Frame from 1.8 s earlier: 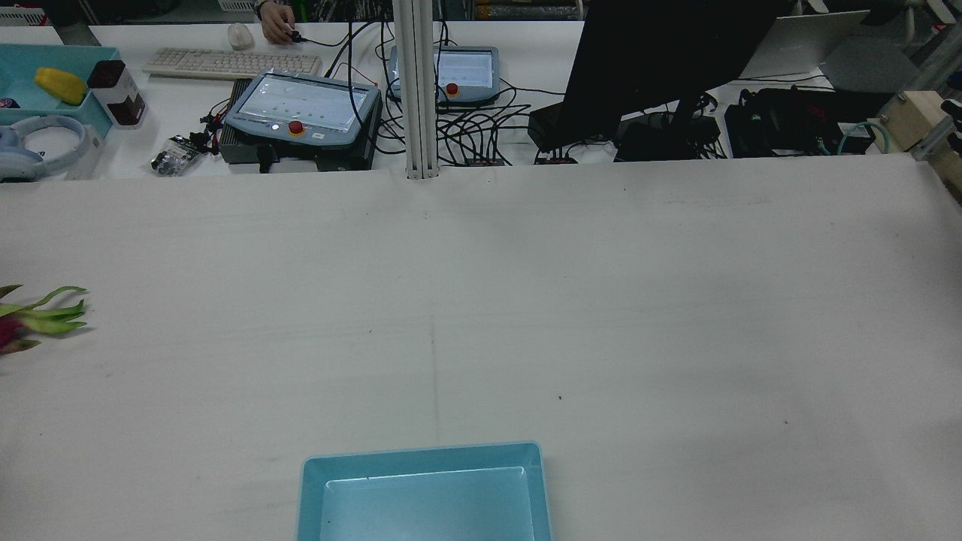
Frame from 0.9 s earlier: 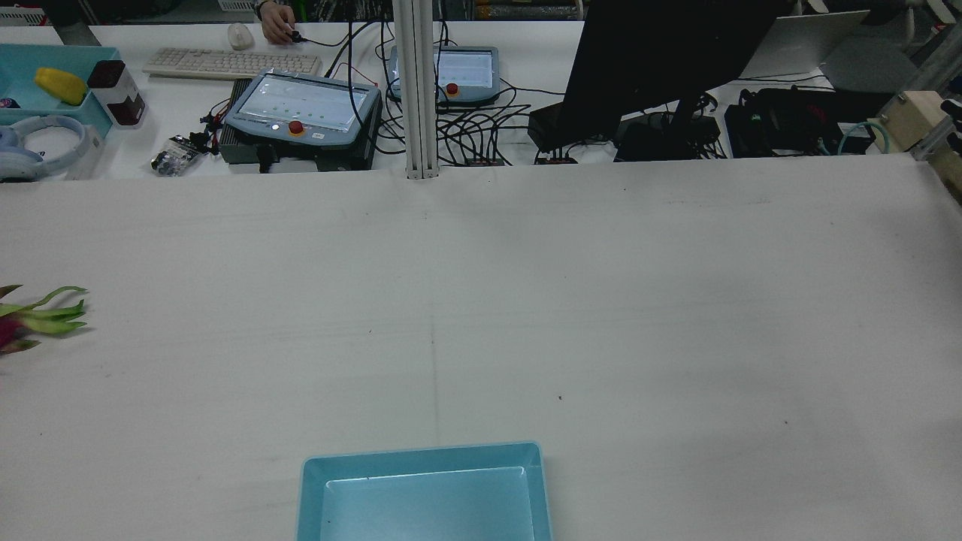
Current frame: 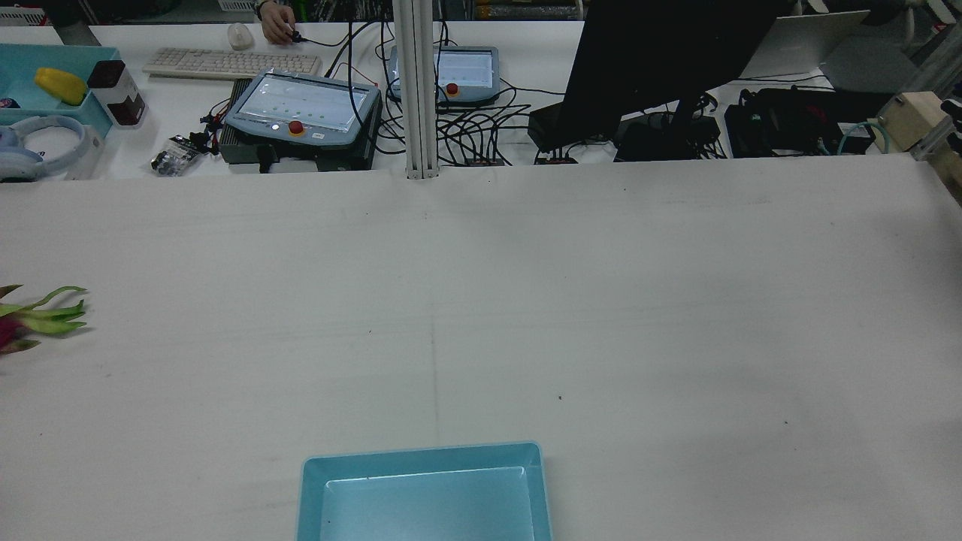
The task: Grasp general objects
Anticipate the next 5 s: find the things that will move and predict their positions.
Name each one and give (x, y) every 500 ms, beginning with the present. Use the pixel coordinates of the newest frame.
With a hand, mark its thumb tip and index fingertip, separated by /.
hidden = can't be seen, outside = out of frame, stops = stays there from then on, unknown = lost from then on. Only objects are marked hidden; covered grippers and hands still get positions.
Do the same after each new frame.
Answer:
white five-fingered robot hand: outside outside outside (0, 328)/(12, 252) (0, 331)/(15, 266) (0, 331)/(14, 270) (0, 331)/(12, 273) (0, 331)/(10, 270) (0, 331)/(8, 266) outside outside

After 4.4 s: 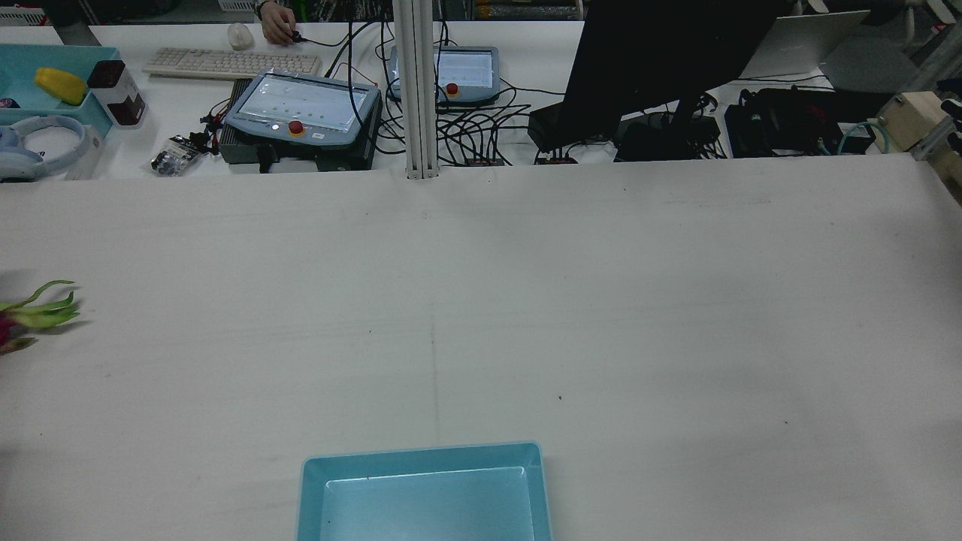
pink dragon fruit: (17, 320) (15, 331) (13, 343) (12, 353) (12, 352) (15, 346) (15, 346) (14, 346) (10, 352) (7, 359) (12, 348)
white five-fingered robot hand: outside outside outside outside outside (0, 338)/(6, 269) (0, 338)/(12, 267) outside outside outside (0, 346)/(23, 314)

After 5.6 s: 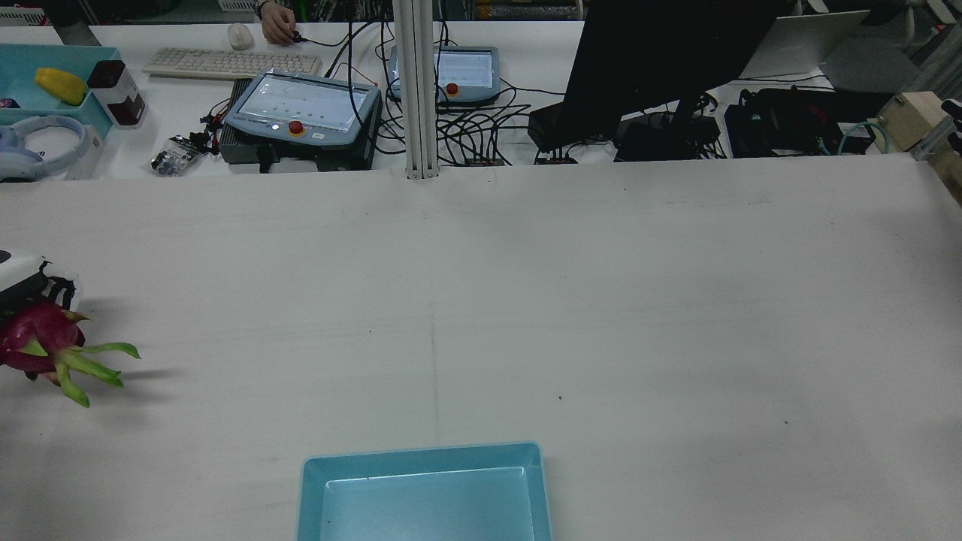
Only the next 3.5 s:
pink dragon fruit: (48, 344) (86, 352) (158, 379) (261, 422) (357, 463) (444, 500) (416, 514) (394, 524)
white five-fingered robot hand: (0, 349)/(69, 313) (28, 362)/(120, 321) (98, 387)/(199, 348) (204, 422)/(301, 391) (298, 465)/(400, 436) (382, 506)/(489, 479) (360, 521)/(468, 484) (331, 538)/(478, 415)

